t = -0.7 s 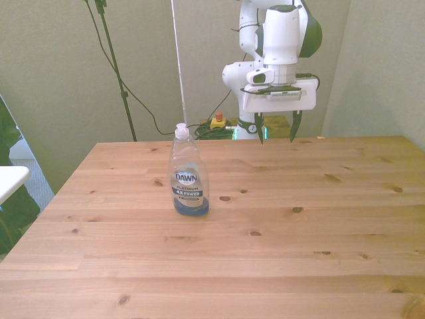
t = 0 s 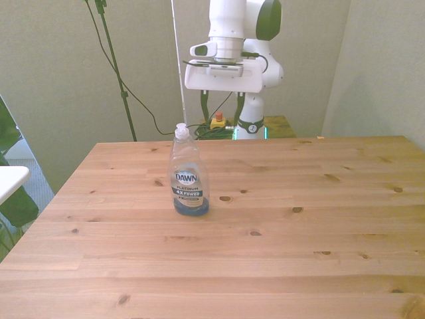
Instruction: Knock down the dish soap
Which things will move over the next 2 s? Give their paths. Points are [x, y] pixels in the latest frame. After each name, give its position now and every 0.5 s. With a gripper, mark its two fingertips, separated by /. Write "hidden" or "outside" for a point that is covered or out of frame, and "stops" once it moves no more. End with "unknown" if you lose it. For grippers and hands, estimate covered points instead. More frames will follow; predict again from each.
clear Dawn dish soap bottle: [189, 174] [189, 174] [189, 174] [178, 184] [167, 193]
robot gripper: [207, 124]/[237, 125] [187, 140]/[205, 142] [194, 155]/[201, 156] [183, 167]/[186, 168] [165, 173]/[168, 174]

